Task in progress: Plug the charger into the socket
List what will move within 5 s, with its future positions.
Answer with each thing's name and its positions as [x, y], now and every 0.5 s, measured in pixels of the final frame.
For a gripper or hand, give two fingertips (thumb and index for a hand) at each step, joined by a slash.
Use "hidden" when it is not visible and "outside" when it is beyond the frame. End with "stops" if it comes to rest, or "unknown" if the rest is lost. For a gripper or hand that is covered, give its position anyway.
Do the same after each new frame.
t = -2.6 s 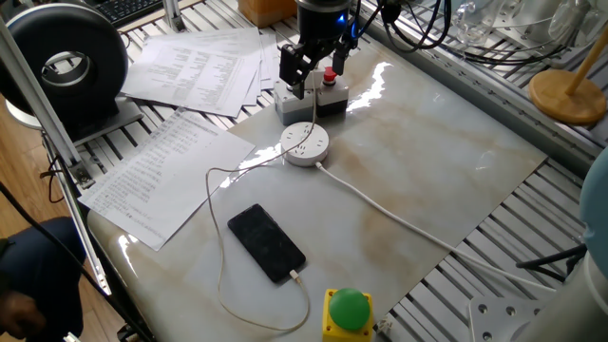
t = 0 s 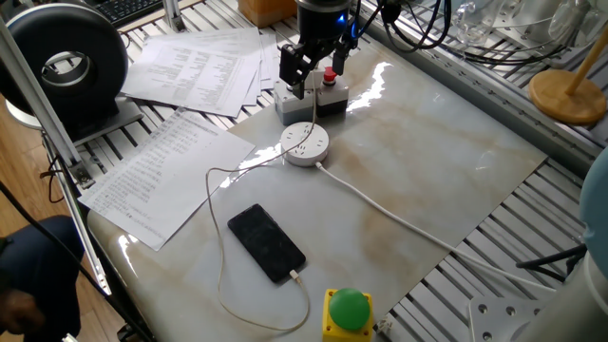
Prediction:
human hand: [35, 305]/[44, 319] [35, 305]/[44, 319] [37, 273]/[45, 286] [38, 250]/[43, 263] [37, 269]/[44, 284] [36, 290]/[45, 306] stops
gripper: [299, 95]/[335, 75] [299, 95]/[335, 75] [299, 95]/[335, 75] [323, 85]/[324, 85] [343, 61]/[344, 61] [343, 42]/[343, 42] [327, 36]/[327, 35] [316, 38]/[315, 38] [311, 50]/[310, 49] [311, 55]/[310, 54] [319, 49]/[308, 30]

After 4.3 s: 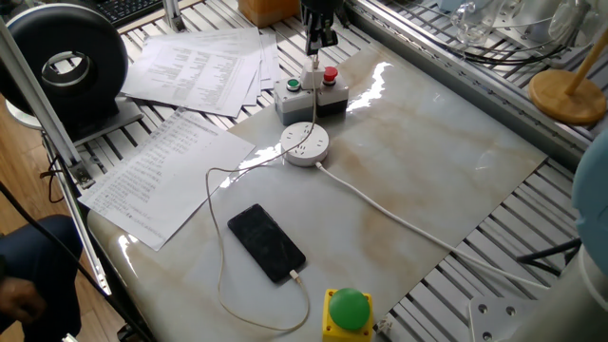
gripper: [311, 54]/[310, 53] [313, 51]/[310, 44] [324, 41]/[310, 23] [331, 45]/[314, 26] [330, 54]/[314, 35] [327, 65]/[313, 46] [327, 75]/[314, 55] [322, 80]/[311, 60] [317, 83]/[307, 64] [311, 82]/[305, 69] [309, 72]/[309, 71]

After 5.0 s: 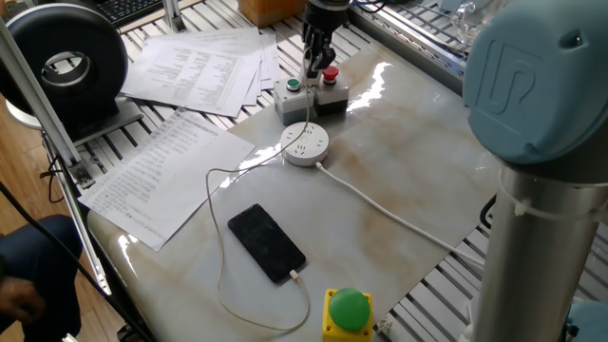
white charger plug: [311, 74] [319, 53] [310, 55] [303, 69] [294, 86] [287, 101] [288, 109] [289, 116] [290, 123] stops
gripper: [309, 71]/[309, 71] [315, 53]/[315, 53] [305, 56]/[305, 56] [292, 75]/[292, 75] [280, 90]/[280, 89] [284, 105]/[285, 105] [286, 115]/[286, 115] [285, 120]/[285, 120] stops

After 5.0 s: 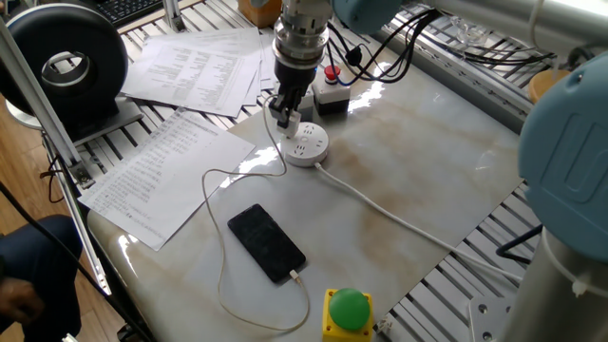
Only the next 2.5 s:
round white power strip: [304, 144] [304, 145] [304, 145] [317, 137] stops
gripper: [284, 121]/[284, 121] [283, 123]/[284, 123] [285, 126]/[285, 125] [289, 122]/[298, 103] [292, 118]/[301, 96] [317, 86]/[317, 86]

